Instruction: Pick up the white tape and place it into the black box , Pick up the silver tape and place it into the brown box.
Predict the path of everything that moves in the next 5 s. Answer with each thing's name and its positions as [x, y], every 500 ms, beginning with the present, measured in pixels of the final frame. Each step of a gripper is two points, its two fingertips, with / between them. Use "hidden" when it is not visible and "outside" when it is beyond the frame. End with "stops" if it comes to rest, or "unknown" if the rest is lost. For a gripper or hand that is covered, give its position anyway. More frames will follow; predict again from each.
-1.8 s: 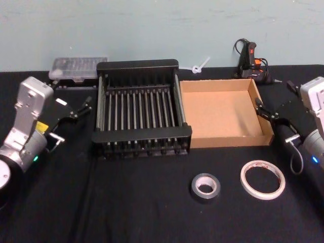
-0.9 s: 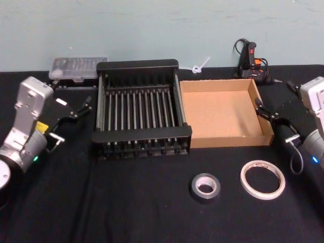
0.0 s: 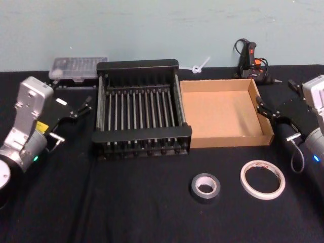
robot's right gripper: [258, 96]/[288, 82] [258, 97]/[287, 83] [260, 107]/[288, 93] [265, 126]/[292, 112] [262, 148]/[286, 133] [260, 161]/[283, 147] [257, 166]/[281, 152] [256, 168]/[279, 155] [254, 170]/[277, 157] stops

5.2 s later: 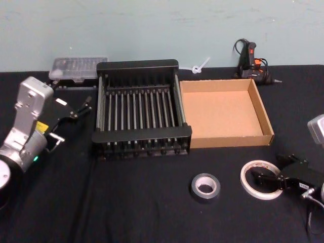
white tape roll: [263, 180] [263, 180] [263, 180] [258, 178] [257, 177] [257, 175] [259, 161] [250, 143] [228, 125] [201, 109] [175, 101]
robot's right gripper: [255, 171]/[277, 157] [255, 170]/[277, 157] [259, 167]/[273, 159] [265, 165]/[269, 163] [266, 165]/[269, 163] [266, 164]/[269, 162] [269, 148]/[272, 147] [261, 129]/[264, 127] [238, 110]/[241, 108] [208, 94]/[211, 92] [182, 87]/[185, 85]

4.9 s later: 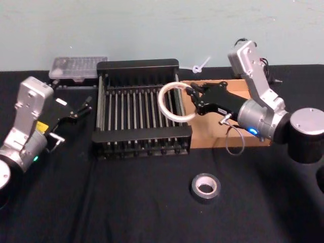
white tape roll: [178, 102] [164, 100] [158, 113] [157, 121] stops
robot's right gripper: [186, 88]/[189, 86] [172, 86]/[174, 84] [171, 86]/[174, 84] [166, 89]/[177, 80] [162, 93]/[182, 76] [162, 93]/[184, 75] [182, 94]/[205, 77] [205, 121]/[226, 102] [207, 159]/[226, 138] [205, 175]/[222, 154] [204, 181]/[221, 159]

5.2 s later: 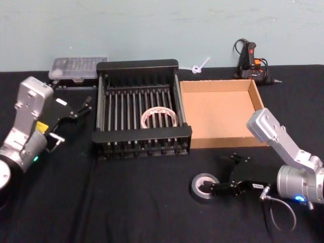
silver tape roll: [206, 188] [206, 188] [206, 188] [206, 188] [209, 186] [210, 185] [214, 171] [225, 135] [233, 110] stops
robot's right gripper: [204, 183]/[221, 161] [203, 184]/[219, 162] [203, 184]/[219, 162] [205, 181]/[216, 165] [209, 176]/[214, 170] [211, 175]/[213, 171] [213, 167]/[216, 163] [230, 118]/[233, 116] [240, 94]/[244, 92] [238, 95]/[242, 94] [237, 96]/[241, 95]

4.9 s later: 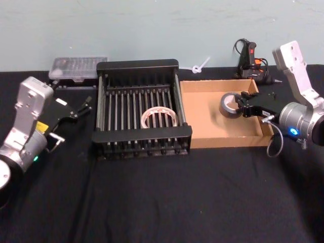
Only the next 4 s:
silver tape roll: [232, 105] [232, 119] stops
robot's right gripper: [237, 97]/[241, 95] [235, 97]/[242, 94] [228, 99]/[247, 91] [227, 98]/[252, 88] [233, 85]/[262, 74] [237, 101]/[266, 92] stops

